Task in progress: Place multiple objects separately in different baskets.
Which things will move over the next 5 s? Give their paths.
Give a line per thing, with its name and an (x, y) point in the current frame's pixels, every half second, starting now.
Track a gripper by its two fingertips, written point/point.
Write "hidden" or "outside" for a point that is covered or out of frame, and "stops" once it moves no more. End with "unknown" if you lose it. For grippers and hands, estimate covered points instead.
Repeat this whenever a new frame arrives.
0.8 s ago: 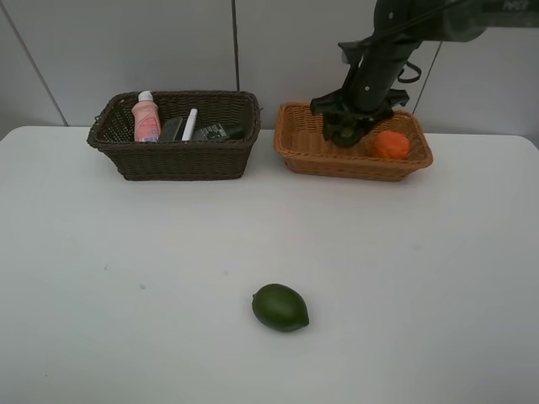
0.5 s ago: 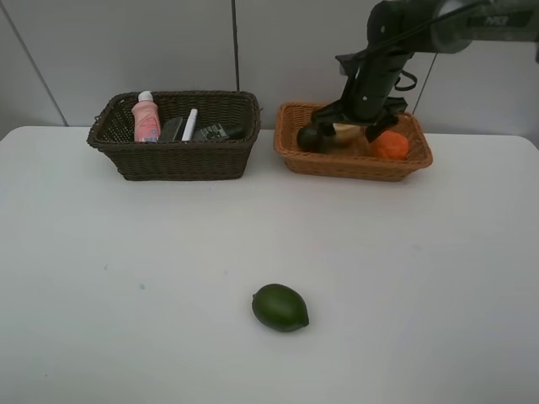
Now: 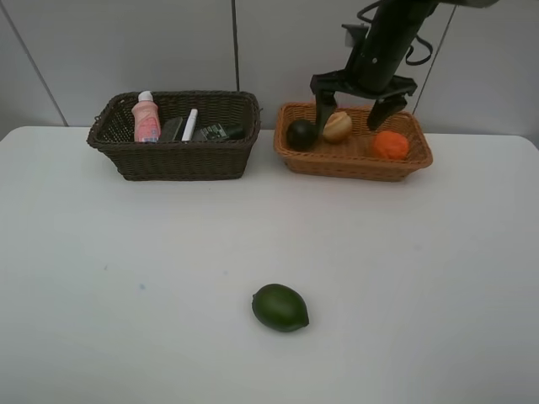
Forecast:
green lime: (280, 307) (280, 307) (280, 307) (280, 307) (280, 307) (280, 307) (287, 249) (296, 169) (319, 82) (340, 116) (358, 144)
black robot gripper: (320, 131)/(372, 129) (294, 245)/(333, 222) (271, 332)/(303, 292) (262, 335)/(303, 294) (261, 340)/(301, 296) (260, 345)/(299, 298) (268, 280)/(304, 242) (279, 188)/(313, 163) (303, 90)/(337, 77) (321, 114)/(361, 109) (336, 132)/(381, 135)

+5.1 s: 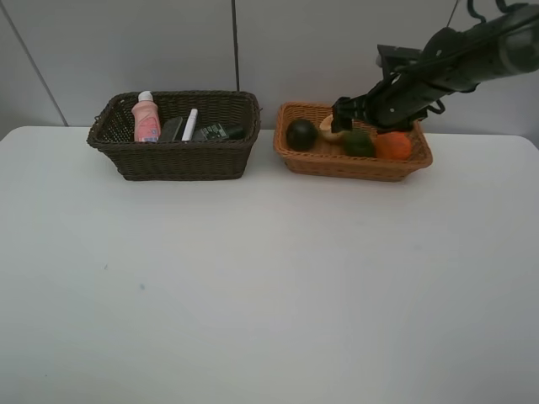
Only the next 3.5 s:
black robot gripper: (336, 130)/(382, 132) (459, 104)/(514, 114) (521, 118)/(537, 128) outside outside outside outside outside

